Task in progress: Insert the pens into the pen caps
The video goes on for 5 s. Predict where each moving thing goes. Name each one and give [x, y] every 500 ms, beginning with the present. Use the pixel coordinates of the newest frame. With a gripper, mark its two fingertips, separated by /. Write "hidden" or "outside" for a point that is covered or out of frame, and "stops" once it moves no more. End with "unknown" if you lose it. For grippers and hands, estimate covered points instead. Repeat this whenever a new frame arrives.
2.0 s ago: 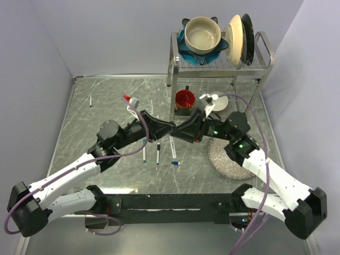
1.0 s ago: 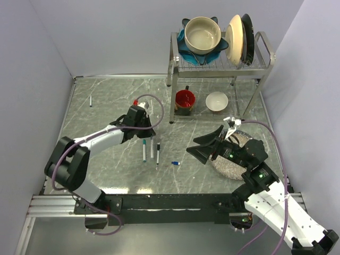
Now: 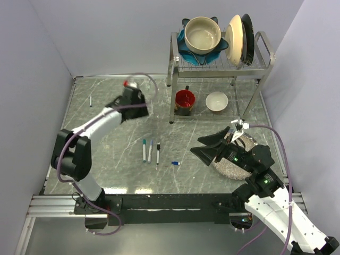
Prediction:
white pen with dark blue end: [91, 100] [91, 100] [91, 100] [91, 100] [91, 100] [92, 103] [107, 118] [157, 128] [178, 143] [181, 147] [178, 149]
robot's left gripper: [138, 115]/[147, 114] [95, 97]/[104, 92] [88, 97]/[96, 93] [87, 102]/[93, 99] [90, 102]/[91, 102] [90, 104]/[92, 103] [106, 121]/[106, 121] [159, 130]/[159, 130] [177, 143]/[177, 143] [182, 148]/[182, 148] [183, 151]/[184, 153]
robot's right gripper: [191, 147]/[198, 138] [191, 149]/[199, 140] [191, 148]/[199, 139] [190, 147]/[198, 138] [190, 146]/[198, 138] [194, 147]/[201, 137] [192, 146]/[199, 139] [188, 143]/[193, 140] [184, 139]/[188, 137] [181, 141]/[181, 140] [177, 141]/[178, 141]

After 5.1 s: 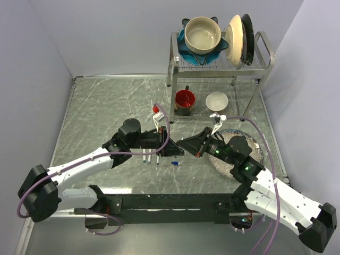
white pen with dark blue end: [178, 149] [174, 144] [157, 137] [145, 136] [132, 135] [132, 135] [134, 136] [149, 143] [162, 152] stops
dark blue pen cap: [176, 163] [176, 163] [175, 163] [175, 163] [174, 163] [171, 163] [170, 161] [167, 142] [167, 139] [166, 140] [164, 141]
robot's left gripper: [183, 152]/[184, 153] [178, 149]/[178, 149] [159, 137]/[160, 137] [143, 135]/[144, 135] [139, 137]/[139, 138] [139, 138]/[140, 138] [141, 139]/[141, 139] [153, 146]/[154, 146] [168, 157]/[168, 157] [167, 158]/[167, 158] [165, 159]/[165, 159]
robot's right gripper: [177, 141]/[178, 141] [177, 139]/[181, 138] [188, 139]/[192, 146] [178, 159]/[183, 165] [174, 161]/[178, 167] [174, 163]/[176, 166] [172, 161]/[172, 162] [168, 137]/[169, 138] [168, 136]/[168, 135] [166, 138]/[166, 137] [165, 138]/[165, 137]

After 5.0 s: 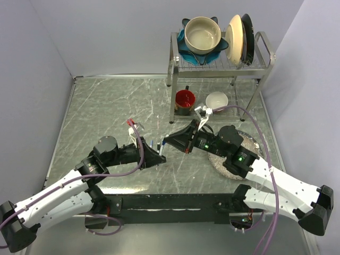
dark blue pen cap: [164, 141] [164, 141] [164, 140] [163, 141] [163, 141] [162, 142] [162, 143] [161, 144] [163, 146] [161, 145] [157, 145]
robot's left gripper: [165, 159]/[166, 159] [165, 159]/[165, 160] [165, 160]/[165, 160] [164, 159]/[164, 160] [164, 160]/[164, 160] [164, 160]/[165, 160] [164, 160]/[164, 160] [163, 159]/[164, 160] [163, 160]/[163, 160] [162, 159]/[162, 159] [158, 159]/[158, 159]
robot's right gripper: [165, 138]/[165, 137] [162, 142]/[162, 141] [163, 137]/[164, 137] [163, 138]/[164, 137] [163, 139]/[163, 138] [162, 139]/[162, 138] [162, 140]/[162, 139] [161, 142]/[161, 141] [162, 145]/[163, 145] [161, 145]/[162, 144] [157, 145]/[158, 144]

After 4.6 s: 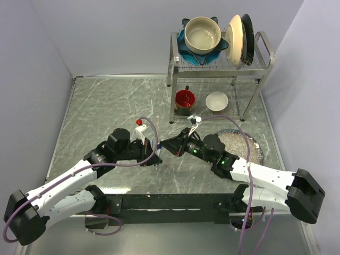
white pen with dark blue end: [158, 155] [155, 154] [152, 154] [149, 153] [144, 154] [143, 145] [134, 130] [133, 149] [137, 151] stops
dark blue pen cap: [160, 145] [156, 145] [153, 145] [149, 143] [145, 144] [146, 136] [134, 120] [133, 140] hidden hidden hidden
robot's left gripper: [161, 159]/[161, 159] [156, 159]/[157, 159] [152, 160]/[152, 160] [152, 158]/[152, 158] [148, 159]/[148, 160] [145, 143]/[145, 143] [137, 134]/[138, 134] [135, 154]/[135, 154] [128, 150]/[141, 146] [131, 130]/[144, 133] [132, 132]/[143, 140]
robot's right gripper: [160, 144]/[161, 144] [155, 145]/[156, 144] [150, 146]/[151, 146] [148, 144]/[149, 143] [142, 148]/[143, 147] [155, 151]/[157, 148] [175, 159]/[180, 153] [178, 160]/[184, 154] [179, 160]/[188, 153] [186, 144]/[201, 139] [187, 137]/[202, 134]

